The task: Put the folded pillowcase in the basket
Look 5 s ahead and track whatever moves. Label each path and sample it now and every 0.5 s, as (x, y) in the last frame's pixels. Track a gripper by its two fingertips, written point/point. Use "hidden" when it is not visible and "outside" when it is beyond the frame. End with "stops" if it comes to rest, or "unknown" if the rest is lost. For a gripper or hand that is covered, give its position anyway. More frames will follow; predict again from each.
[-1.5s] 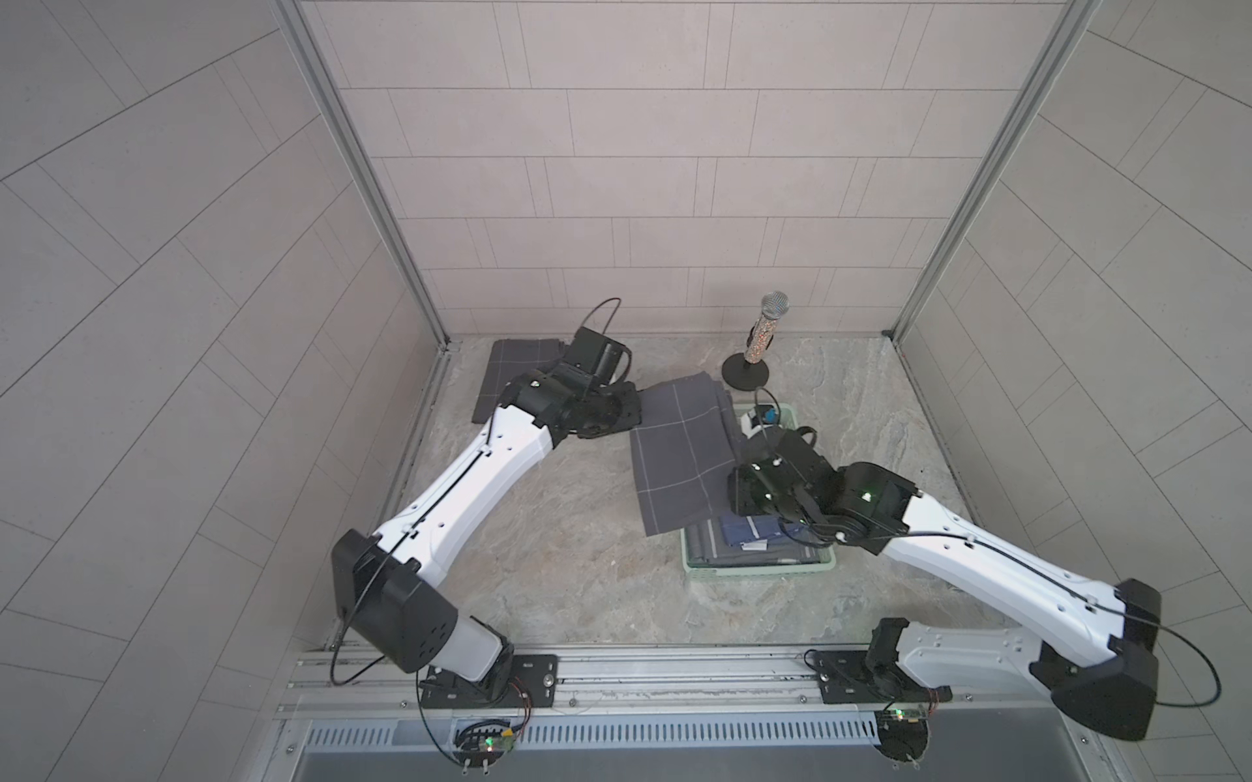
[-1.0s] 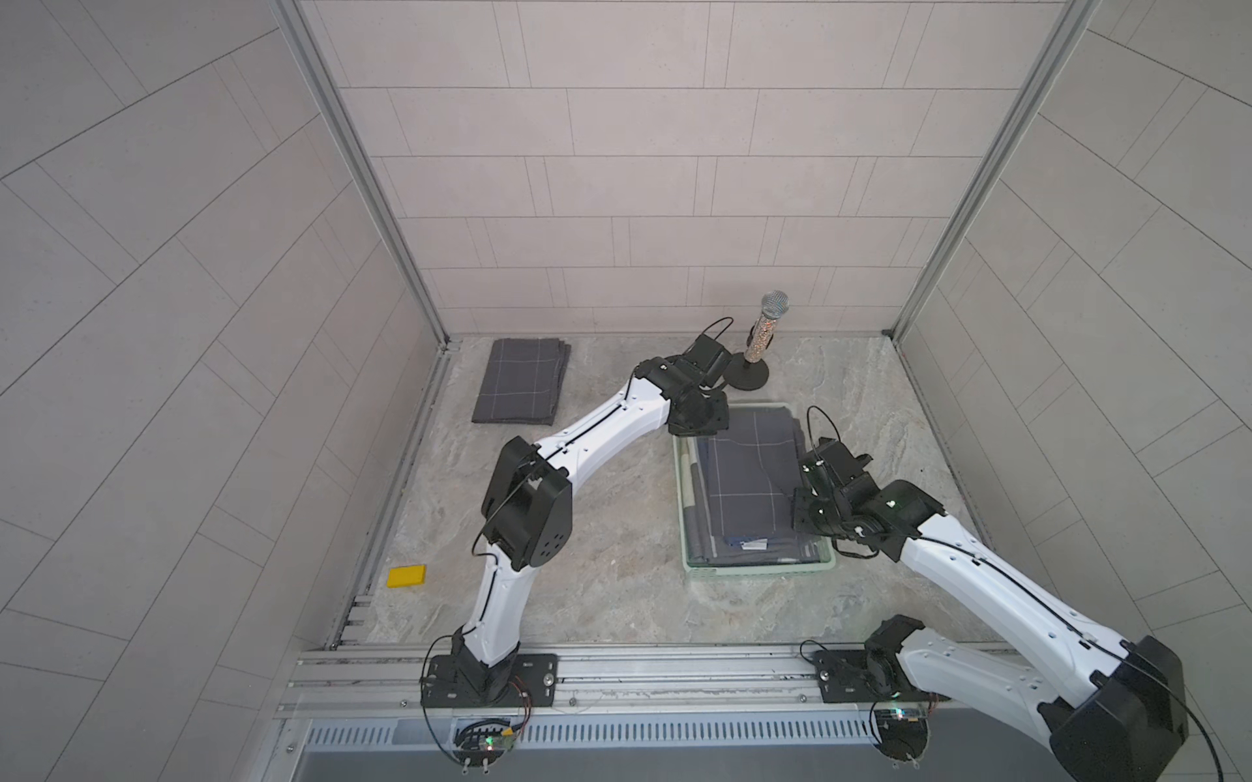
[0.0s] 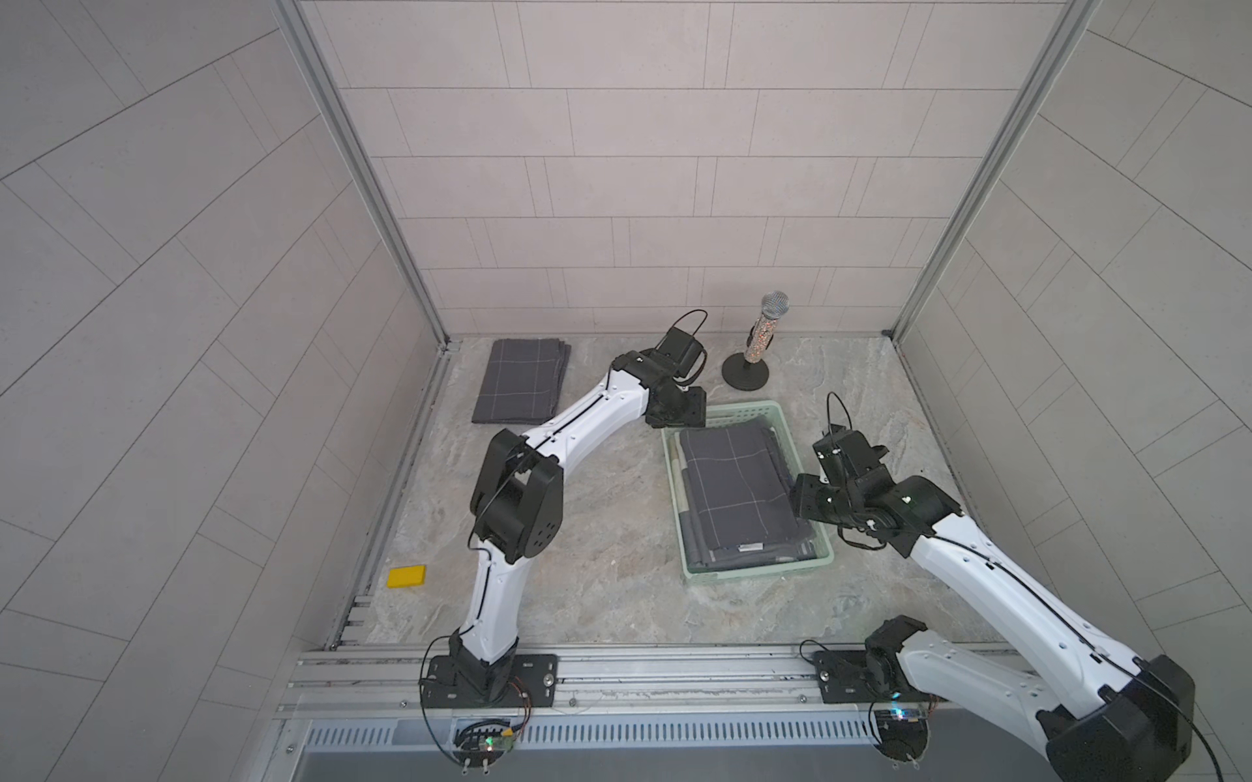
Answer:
dark grey checked folded pillowcase: (522, 381) (524, 389) (525, 396) (551, 435) (577, 481) (579, 489) (570, 499) (564, 518) stops
left gripper: (692, 430)/(700, 422) (635, 431)/(644, 422) (577, 432)/(588, 422) (562, 477)/(575, 467) (599, 510)/(615, 497) (580, 480)/(602, 462) (542, 481)/(566, 460) (527, 499)/(550, 478) (507, 505)/(529, 485) stops
right gripper: (796, 508)/(796, 485) (782, 508)/(781, 485) (768, 507)/(766, 485) (771, 507)/(767, 487) (771, 524)/(764, 503) (752, 536)/(745, 513) (729, 549)/(720, 526) (646, 577)/(634, 550) (613, 569)/(601, 542) (606, 566)/(594, 538) (613, 564)/(605, 538)

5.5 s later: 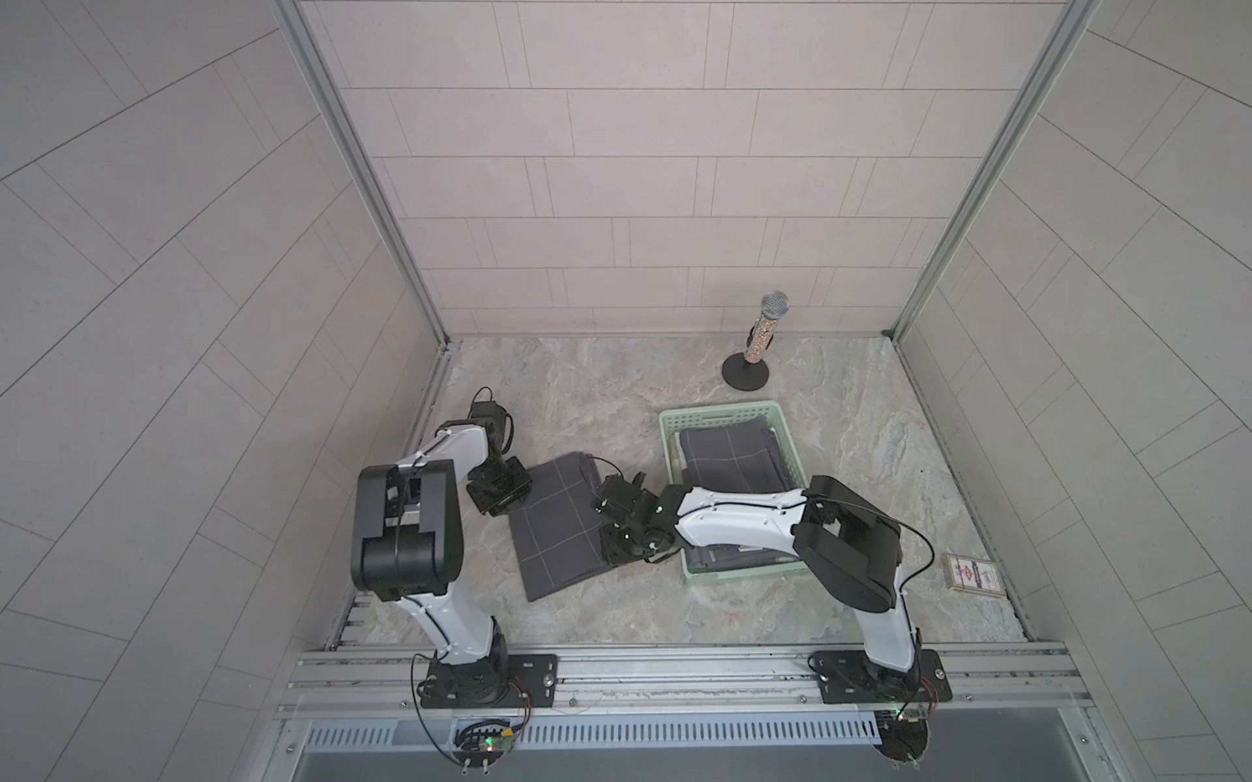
dark grey checked folded pillowcase: (739, 485) (739, 485) (739, 485) (739, 485) (740, 487) (741, 489) (741, 489) (743, 489) (740, 491) (674, 472) (639, 451)
dark grey checked folded pillowcase: (563, 524) (567, 524) (605, 471) (720, 476) (743, 482) (741, 485) (741, 485) (743, 485) (740, 487) (674, 468) (639, 447)
light green plastic basket: (745, 491) (745, 491) (745, 491) (745, 491) (745, 491) (745, 491) (745, 491) (747, 491) (743, 493) (676, 474) (640, 453)
left gripper: (511, 504)/(522, 493) (514, 501)/(522, 491) (564, 445)/(570, 435) (674, 438)/(682, 429) (690, 444)/(699, 437) (678, 453)/(688, 445) (665, 471)/(679, 458) (674, 497)/(686, 487) (671, 501)/(680, 494) (608, 476)/(618, 469) (585, 461)/(589, 440)
right gripper: (606, 555)/(601, 542) (608, 553)/(604, 543) (651, 514)/(648, 503) (772, 507)/(771, 495) (795, 518)/(795, 506) (788, 519)/(788, 504) (772, 494)/(772, 470) (769, 486)/(768, 459) (797, 481)/(796, 452) (816, 499)/(815, 470) (820, 497)/(820, 465)

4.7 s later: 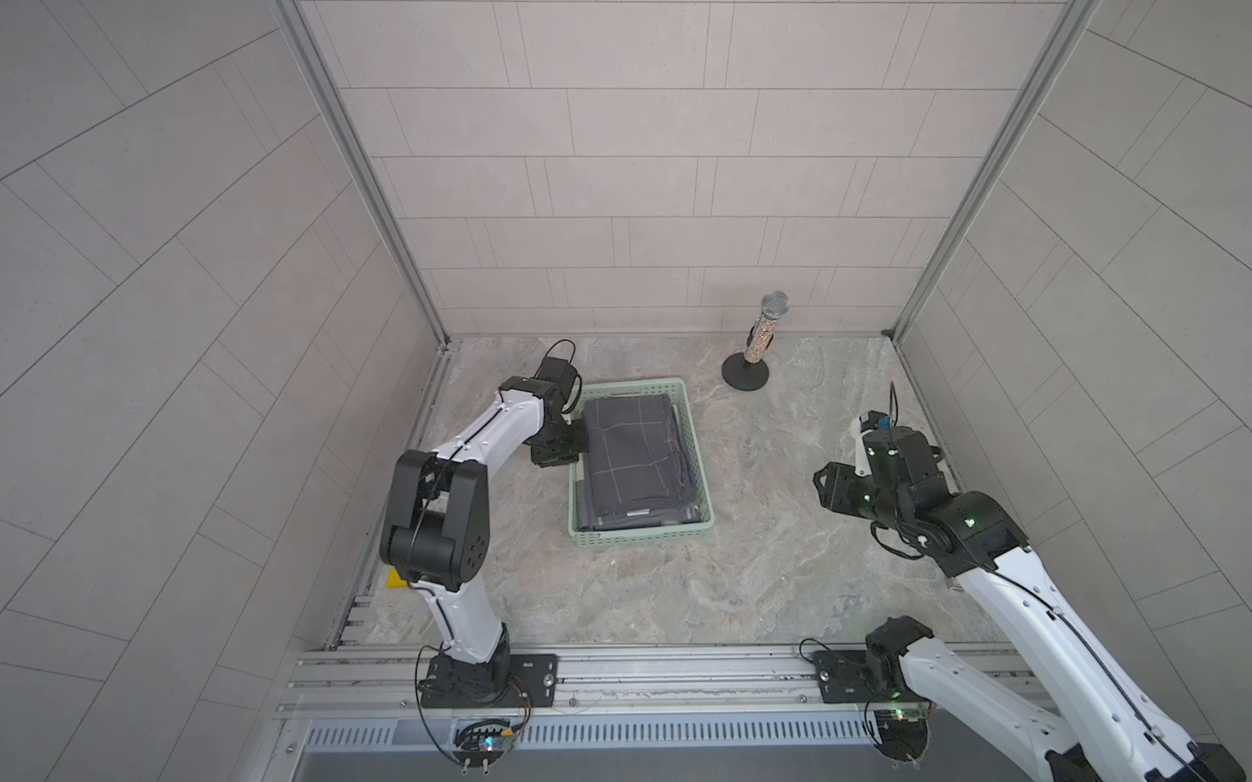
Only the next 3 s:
left gripper: (573, 459)/(583, 452) (591, 461)/(593, 434) (538, 488)/(530, 457) (535, 466)/(475, 468) (535, 440)/(462, 455) (541, 440)/(471, 452) (545, 439)/(478, 448)
right gripper: (820, 500)/(818, 471) (820, 496)/(821, 461) (831, 470)/(842, 436) (822, 465)/(894, 465) (806, 453)/(884, 465) (809, 443)/(882, 454) (810, 438)/(880, 448)

